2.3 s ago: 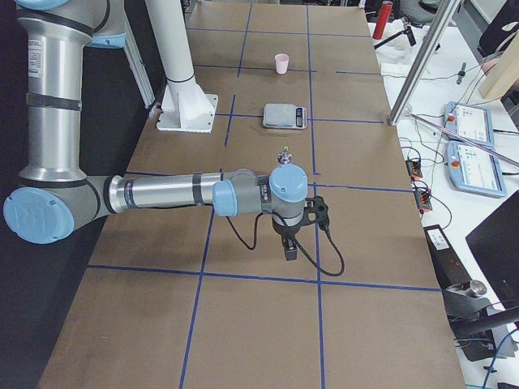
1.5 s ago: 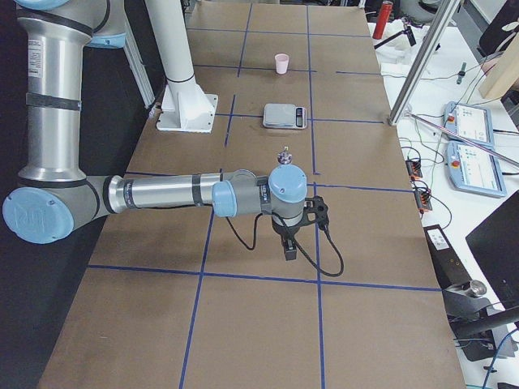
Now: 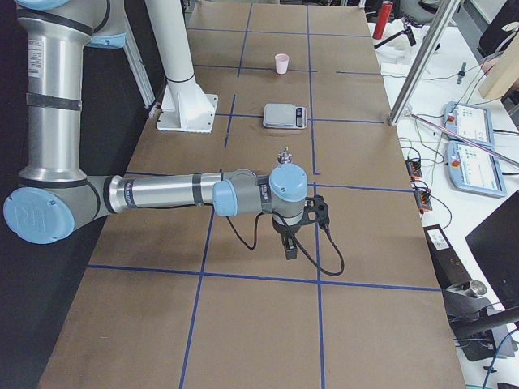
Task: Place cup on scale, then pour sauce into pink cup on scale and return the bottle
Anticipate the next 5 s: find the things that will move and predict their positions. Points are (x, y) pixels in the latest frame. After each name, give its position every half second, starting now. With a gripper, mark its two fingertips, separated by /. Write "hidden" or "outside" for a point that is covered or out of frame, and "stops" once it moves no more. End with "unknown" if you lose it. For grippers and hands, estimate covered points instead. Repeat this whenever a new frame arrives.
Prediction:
robot's left gripper: outside outside (290, 2)/(286, 6) (291, 16)/(287, 19) (290, 28)/(286, 31) (287, 39)/(285, 44) (285, 46)/(284, 52) (284, 53)/(283, 60) (281, 57)/(281, 63) (281, 61)/(281, 62) (285, 59)/(285, 59)
robot's right gripper: (283, 226)/(289, 253) (284, 226)/(289, 253) (283, 225)/(289, 252) (282, 221)/(288, 248) (283, 220)/(289, 247) (284, 218)/(290, 245) (282, 215)/(288, 242) (282, 215)/(287, 242) (281, 216)/(287, 244) (281, 215)/(287, 243) (282, 210)/(289, 236)

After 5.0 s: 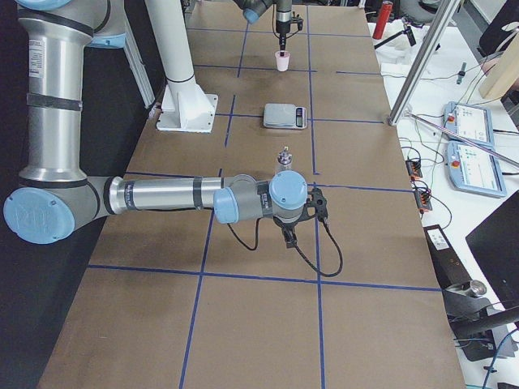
pink cup: (282, 61) (283, 74) (284, 88) (285, 102) stops
robot's left gripper: (283, 58)/(283, 58) (288, 70)/(288, 70) (284, 92)/(284, 92) (283, 98)/(284, 98) (282, 101)/(282, 101) (282, 95)/(283, 100) (291, 81)/(293, 85) (293, 77)/(295, 81) (298, 61)/(299, 65) (300, 52)/(300, 56) (301, 50)/(300, 56)
robot's right gripper: (282, 211)/(289, 237) (278, 195)/(286, 221) (274, 185)/(283, 210) (273, 183)/(281, 207) (271, 184)/(279, 208) (271, 182)/(278, 206) (277, 160)/(281, 184) (266, 145)/(267, 167) (258, 149)/(259, 169) (267, 154)/(267, 173) (266, 158)/(267, 176)

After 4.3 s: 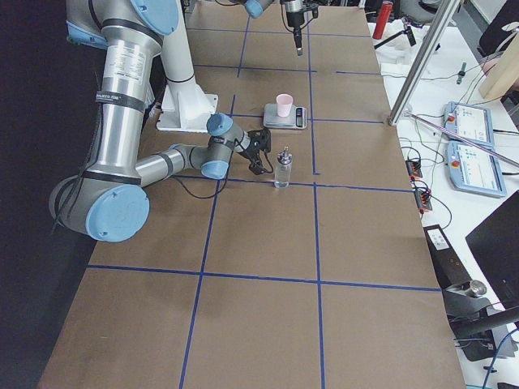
clear glass sauce bottle: (283, 169) (283, 169) (283, 169) (283, 169) (283, 169) (283, 169) (283, 169) (283, 169) (283, 169) (284, 160) (285, 147)
robot's right gripper: (264, 151)/(265, 171) (265, 156)/(266, 175) (267, 158)/(268, 176) (270, 160)/(271, 178) (271, 163)/(272, 180) (275, 162)/(276, 179) (280, 163)/(281, 179) (284, 161)/(285, 177) (286, 162)/(287, 178) (291, 167)/(292, 180) (294, 151)/(297, 160)

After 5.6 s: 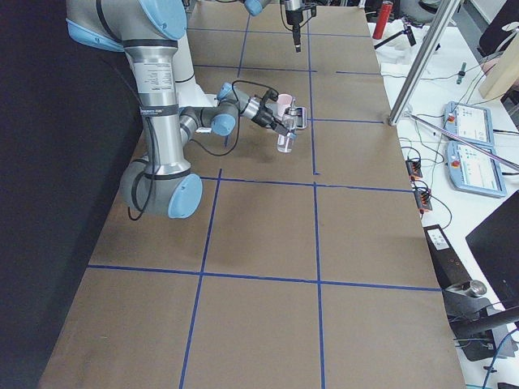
clear glass sauce bottle: (287, 130) (288, 121) (288, 111) (289, 104) (291, 101) (292, 99) (289, 103) (285, 108) (284, 119) (285, 135) (286, 151)
robot's right gripper: (292, 124)/(296, 126) (289, 116)/(293, 113) (291, 114)/(297, 106) (293, 112)/(299, 100) (295, 109)/(301, 95) (296, 107)/(302, 93) (295, 112)/(299, 103) (291, 114)/(292, 114) (292, 122)/(290, 129) (292, 140)/(290, 151) (293, 153)/(290, 164)

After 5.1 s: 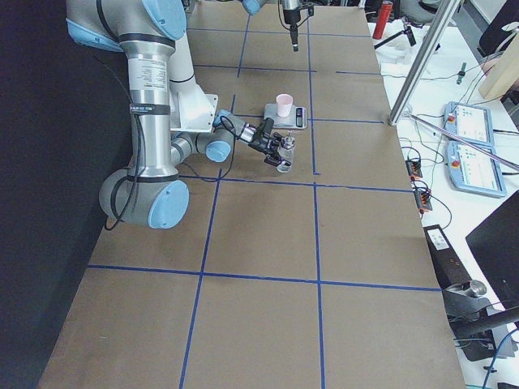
clear glass sauce bottle: (286, 154) (287, 157) (286, 161) (284, 164) stops
robot's left gripper: (296, 47)/(296, 53) (296, 47)/(296, 53) (296, 47)/(296, 53) (296, 47)/(296, 53) (296, 46)/(296, 53) (295, 47)/(296, 53) (294, 48)/(294, 55) (294, 48)/(294, 55) (294, 47)/(292, 55) (302, 33)/(299, 41) (310, 10)/(306, 18)
robot's right gripper: (294, 153)/(291, 165) (296, 156)/(293, 167) (294, 160)/(291, 171) (291, 163)/(288, 174) (288, 163)/(284, 178) (281, 162)/(277, 177) (267, 165)/(265, 180) (259, 177)/(257, 194) (261, 196)/(262, 214) (284, 212)/(287, 232) (315, 227)/(322, 250)

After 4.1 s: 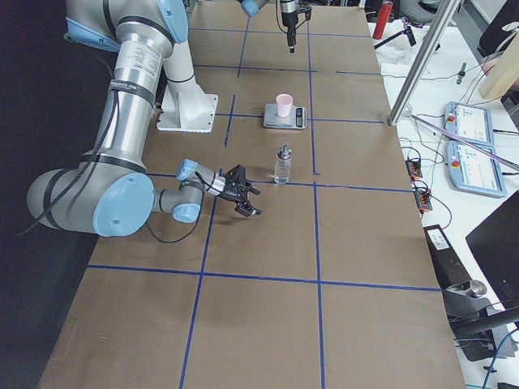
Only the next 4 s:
robot's left gripper: (296, 45)/(293, 53) (305, 26)/(302, 35) (309, 6)/(305, 13) outside outside outside outside outside outside
robot's right gripper: (265, 201)/(266, 219) (293, 216)/(297, 236) (317, 231)/(325, 256) (311, 233)/(322, 261) (304, 226)/(313, 254) (293, 235)/(300, 263) (291, 237)/(298, 265) (294, 240)/(303, 267) (295, 240)/(304, 267)

